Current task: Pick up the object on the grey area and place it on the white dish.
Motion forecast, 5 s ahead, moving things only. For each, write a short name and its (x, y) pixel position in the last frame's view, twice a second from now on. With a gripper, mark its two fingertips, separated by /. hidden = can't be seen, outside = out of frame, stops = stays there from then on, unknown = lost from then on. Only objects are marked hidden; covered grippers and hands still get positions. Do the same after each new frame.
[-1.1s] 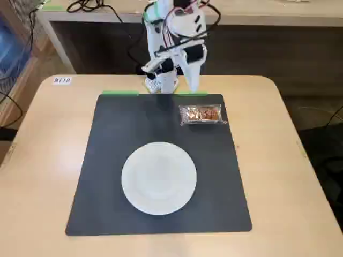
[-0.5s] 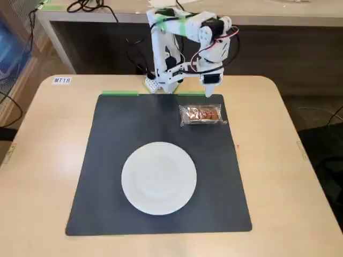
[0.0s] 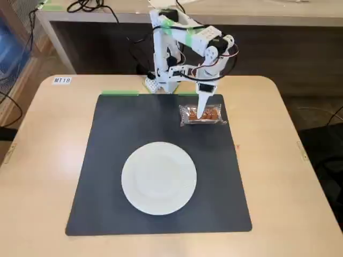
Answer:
brown snack in clear wrapper: (202, 114) (202, 114) (202, 114) (202, 114) (204, 118) (205, 122) (187, 142) (168, 163) (165, 171) stops
white robot gripper: (199, 118)/(199, 102) (202, 125)/(201, 105) (203, 131)/(202, 108) (200, 132)/(203, 110) (202, 130)/(203, 113) (205, 132)/(203, 117) (188, 152)/(186, 137) (170, 173)/(169, 158) (166, 185)/(165, 164) (157, 168)/(158, 147) (159, 104)/(159, 100)

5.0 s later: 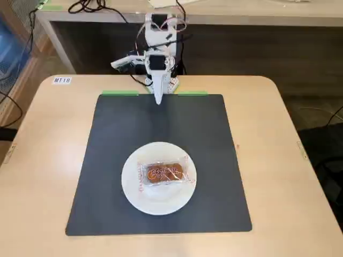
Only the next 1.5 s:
white robot gripper: (159, 104)/(159, 100) (161, 124)/(161, 120) stops

